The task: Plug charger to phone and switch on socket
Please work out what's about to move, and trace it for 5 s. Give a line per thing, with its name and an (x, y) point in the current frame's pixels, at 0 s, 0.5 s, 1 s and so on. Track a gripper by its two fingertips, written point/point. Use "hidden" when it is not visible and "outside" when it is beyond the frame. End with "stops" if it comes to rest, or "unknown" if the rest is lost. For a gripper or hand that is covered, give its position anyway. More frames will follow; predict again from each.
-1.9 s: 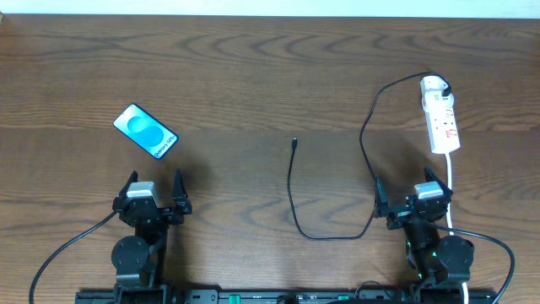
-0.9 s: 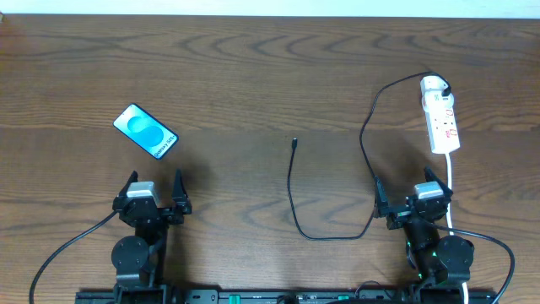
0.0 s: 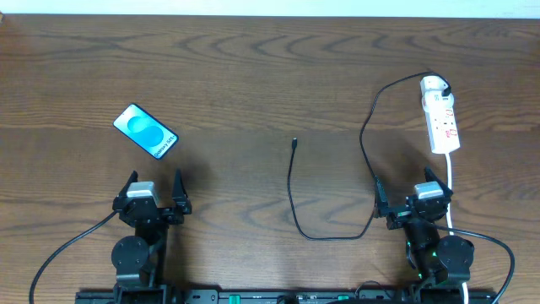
robot's left gripper: (134, 174)/(176, 174) (134, 174)/(176, 174) (134, 174)/(175, 174) (136, 174)/(176, 174) (128, 154)/(171, 152) (129, 136)/(172, 136) (134, 121)/(177, 121) (144, 100)/(185, 101) (145, 101)/(184, 99) (131, 87)/(168, 74) (114, 104)/(145, 83)

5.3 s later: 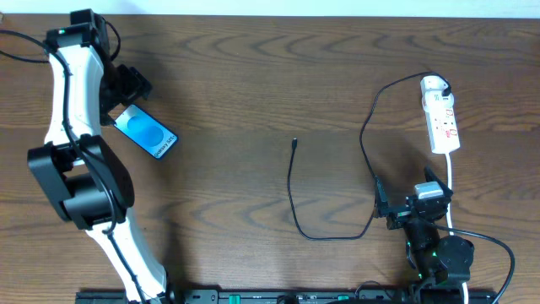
robot's left gripper: (116, 117)/(145, 96) (122, 131)/(151, 111) (124, 139)/(151, 117) (125, 139)/(150, 115) (125, 139)/(150, 114) (133, 136)/(157, 112) (137, 131)/(165, 111) stops

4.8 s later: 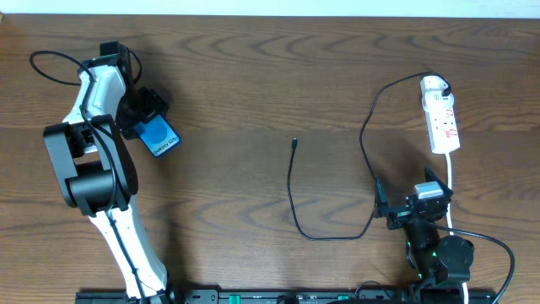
smartphone with blue screen: (152, 128) (155, 132) (158, 134) (163, 134) (173, 134) (184, 137) (192, 136) stops
robot's left gripper: (140, 133)/(164, 115) (143, 137)/(166, 120) (145, 138)/(168, 121) (148, 136)/(171, 118) (163, 136)/(184, 118) (174, 141)/(197, 124) (180, 138)/(204, 124) (179, 138)/(204, 124) (178, 139)/(206, 125) (177, 141)/(207, 131) (178, 143)/(208, 131)

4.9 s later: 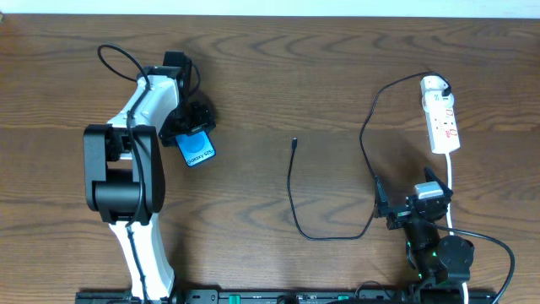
smartphone with blue screen: (192, 137) (192, 137) (191, 136) (203, 132) (219, 132) (229, 133) (233, 133) (237, 133) (244, 130) (248, 127) (249, 126)
robot's left gripper: (178, 142)/(208, 131) (179, 142)/(207, 131) (179, 142)/(205, 132) (190, 131)/(215, 117) (216, 139)/(235, 118) (226, 150)/(241, 123) (229, 149)/(243, 122) (233, 148)/(247, 120) (243, 144)/(253, 114) stops

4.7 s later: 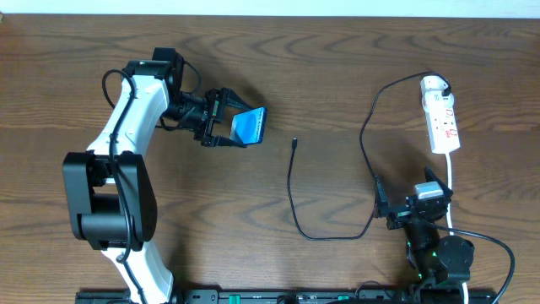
smartphone with blue screen: (248, 127) (249, 125) (251, 124) (251, 123) (251, 122) (247, 126) (240, 129) (211, 136) (193, 139) stops
robot's left gripper: (245, 144)/(253, 112) (247, 143)/(254, 111) (248, 142)/(255, 111) (249, 142)/(255, 110) (249, 142)/(255, 110) (248, 142)/(255, 110) (237, 148)/(245, 118) (195, 153)/(207, 127) (188, 151)/(200, 125) stops
robot's right gripper: (378, 178)/(424, 169) (378, 178)/(424, 169) (378, 178)/(424, 169) (378, 178)/(424, 169) (378, 178)/(424, 169) (378, 178)/(424, 169) (379, 177)/(424, 169) (379, 176)/(423, 170) (375, 154)/(402, 153) (318, 102)/(330, 100) (249, 129)/(268, 128)

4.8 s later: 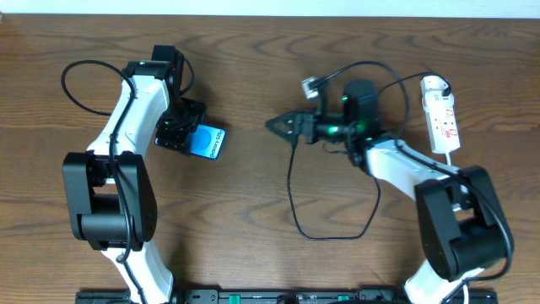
smartphone with blue screen: (193, 139) (194, 138) (195, 138) (196, 137) (199, 137) (202, 137) (207, 139) (237, 109) (256, 82) (263, 63) (267, 48)
robot's left gripper: (188, 150)/(201, 124) (189, 150)/(202, 124) (190, 149)/(203, 124) (194, 149)/(206, 124) (199, 149)/(211, 123) (204, 149)/(215, 123) (206, 145)/(215, 124) (211, 140)/(220, 118) (216, 125)/(226, 104) (245, 75)/(255, 60) (249, 47)/(256, 32)
robot's right gripper: (263, 125)/(278, 122) (236, 123)/(257, 129) (217, 130)/(233, 138) (204, 136)/(215, 140) (204, 134)/(211, 137) (205, 133)/(208, 135) (206, 134)/(206, 134) (223, 118)/(224, 118) (261, 74)/(261, 74) (277, 49)/(277, 50) (274, 44)/(274, 44)

